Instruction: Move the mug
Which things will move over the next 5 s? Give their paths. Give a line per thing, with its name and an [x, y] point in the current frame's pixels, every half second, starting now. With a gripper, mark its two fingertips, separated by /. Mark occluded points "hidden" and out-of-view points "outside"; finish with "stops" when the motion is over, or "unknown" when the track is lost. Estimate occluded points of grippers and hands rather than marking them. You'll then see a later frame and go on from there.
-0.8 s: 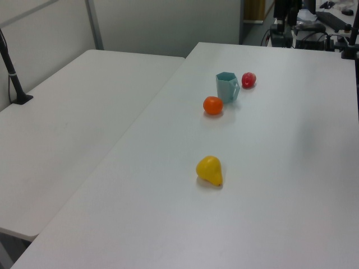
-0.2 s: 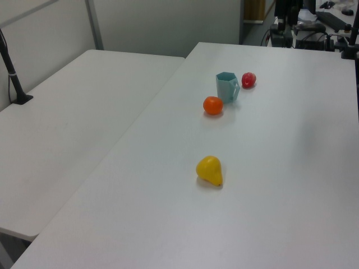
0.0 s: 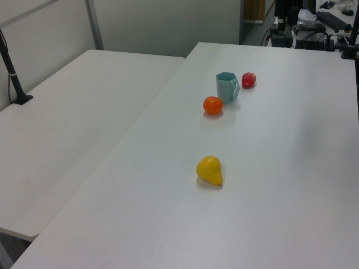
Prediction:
gripper: [294, 24]/[281, 30] [294, 24]/[281, 31] [295, 22]/[282, 29] [281, 17]/[265, 22] [273, 34]/[256, 38] [258, 58]/[242, 64] [251, 72]/[235, 78] [248, 80]/[232, 86] [245, 86]/[230, 92] [240, 90]/[230, 95] [238, 92]/[233, 94]

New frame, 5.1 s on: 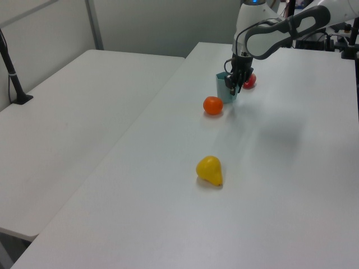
teal hexagonal mug: [227, 87] [227, 87] [226, 78] [237, 63] [251, 70] [262, 80] [264, 90] [262, 100] [260, 108] [260, 111] [263, 112]
gripper: [238, 92]/[233, 94] [237, 92]/[233, 94] [237, 84]/[232, 86] [250, 67]/[245, 69] [265, 70]/[261, 72] [278, 84]/[274, 87] [280, 91]/[277, 94] [276, 103]/[273, 106] [275, 109]/[272, 112] [275, 112]/[272, 116] [277, 105]/[269, 116]

